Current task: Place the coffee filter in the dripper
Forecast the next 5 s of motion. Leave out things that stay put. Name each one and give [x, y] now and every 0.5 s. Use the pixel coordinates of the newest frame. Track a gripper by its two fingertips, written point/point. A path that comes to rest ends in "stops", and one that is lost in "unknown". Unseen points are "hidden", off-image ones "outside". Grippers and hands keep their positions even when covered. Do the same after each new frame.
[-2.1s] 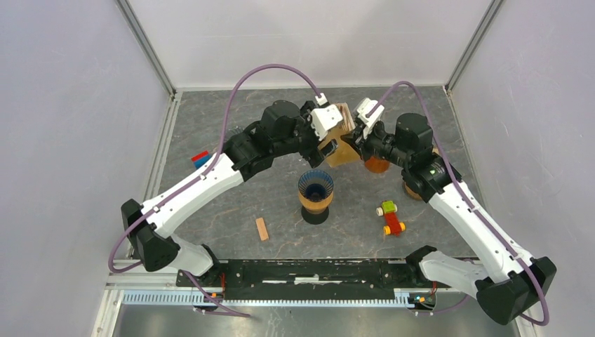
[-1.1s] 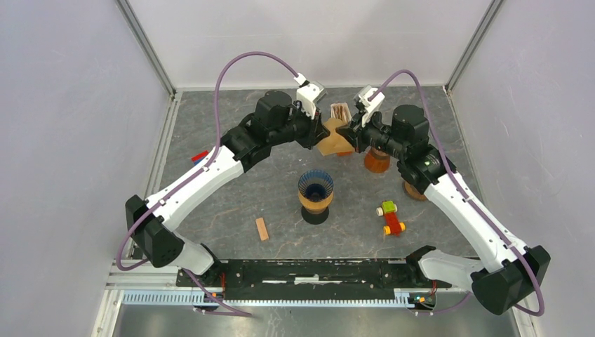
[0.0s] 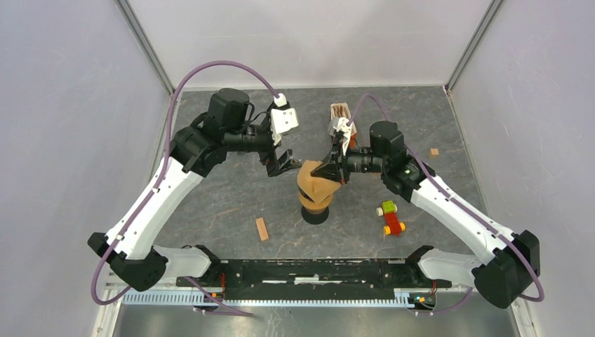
robot's left gripper: [294, 133]/[301, 164] [301, 146]/[307, 174] [304, 147]/[312, 174] [304, 156]/[312, 182] [303, 155]/[311, 181] [303, 153]/[312, 179] [300, 158]/[310, 183] [302, 156]/[311, 181] [304, 146]/[314, 172] [307, 150]/[317, 176] [304, 157]/[317, 181]
robot's right gripper: [311, 172]/[311, 172] [312, 179]/[313, 175] [312, 176]/[314, 170] [312, 182]/[316, 168] [313, 176]/[318, 156] [318, 178]/[324, 158] [319, 183]/[325, 163] [318, 183]/[324, 165] [315, 171]/[321, 151] [319, 172]/[326, 152] [331, 176]/[341, 156]

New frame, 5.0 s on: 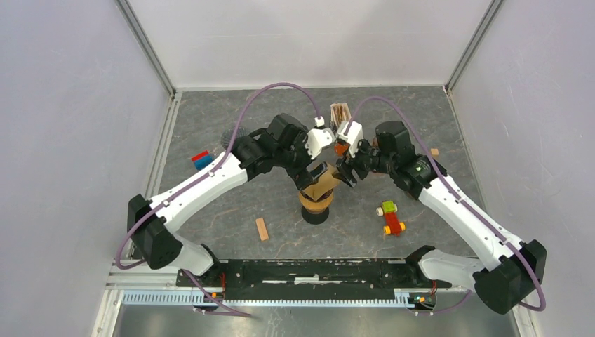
robot's right gripper: [331, 175]/[341, 156] [330, 186]/[334, 162] [332, 186]/[336, 163] [332, 185]/[337, 161] [333, 184]/[338, 161] [331, 187]/[335, 166] [327, 181]/[332, 159] stops

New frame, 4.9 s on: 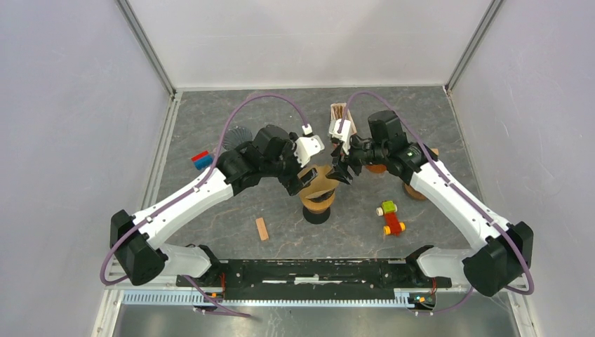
robot's right gripper: [327, 175]/[331, 155] [326, 178]/[331, 158] [326, 178]/[331, 156] [331, 174]/[334, 149] [335, 213]/[327, 186] [328, 219]/[319, 195] [328, 217]/[320, 195] [329, 219]/[320, 197] [327, 216]/[319, 194] [324, 216]/[316, 194] [326, 223]/[318, 203]

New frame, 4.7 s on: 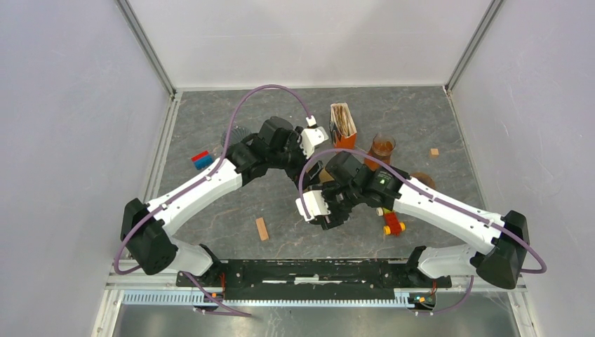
robot's left gripper: [307, 158]/[319, 181] [306, 155]/[319, 178] [302, 149]/[316, 172] [301, 153]/[314, 177] [297, 159]/[309, 184] [301, 153]/[312, 178] [302, 143]/[314, 168] [285, 149]/[294, 174] [280, 173]/[288, 194] [279, 159]/[288, 180] [280, 158]/[289, 179]
robot's right gripper: [326, 221]/[318, 200] [325, 223]/[317, 203] [325, 222]/[317, 202] [325, 219]/[317, 197] [326, 219]/[317, 196] [325, 212]/[316, 187] [333, 201]/[328, 174] [349, 191]/[353, 165] [340, 214]/[343, 191] [328, 223]/[332, 198] [320, 218]/[324, 193]

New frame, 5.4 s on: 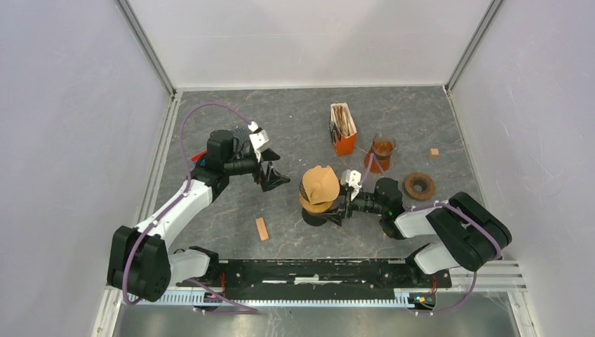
brown paper coffee filter: [321, 184] [315, 170] [305, 148] [299, 135] stops
dripper with wooden collar and black base: [316, 198] [311, 184] [303, 165] [298, 153] stops
amber glass carafe: [379, 154] [379, 154] [379, 154] [379, 154] [379, 154] [379, 154] [379, 154] [380, 156] [371, 166] [354, 183] [337, 199]
robot's left gripper: [280, 158]/[289, 179] [266, 143]/[283, 159] [241, 136]/[264, 145] [236, 139]/[260, 146] [232, 132]/[257, 140] [233, 130]/[257, 139] stops
robot's right gripper: [317, 213]/[321, 192] [311, 201]/[317, 184] [300, 175]/[308, 160] [296, 168]/[309, 150] [332, 164]/[347, 142] [379, 133]/[397, 119] [385, 145]/[397, 137] [388, 141]/[388, 141] [356, 165]/[356, 165] [329, 195]/[329, 195] [329, 195]/[331, 180]

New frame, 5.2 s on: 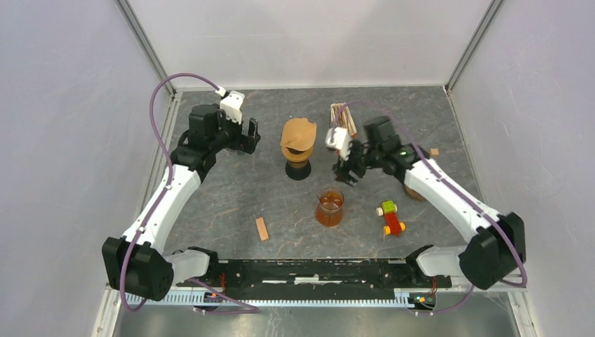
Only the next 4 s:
brown wooden ring: [419, 186] [420, 186] [421, 186] hidden hidden [331, 187] [328, 194] stops
robot's left gripper: [235, 127]/[259, 136] [238, 129]/[261, 141] [241, 135]/[263, 148] [241, 135]/[263, 148] [238, 131]/[261, 142] [236, 126]/[259, 136] stops
robot's right gripper: [335, 178]/[341, 158] [398, 175]/[413, 158] [408, 200]/[420, 184] [413, 188]/[414, 187] [362, 175]/[362, 171] [339, 205]/[336, 199] [336, 210]/[333, 204] [336, 211]/[333, 205] [338, 215]/[329, 193]

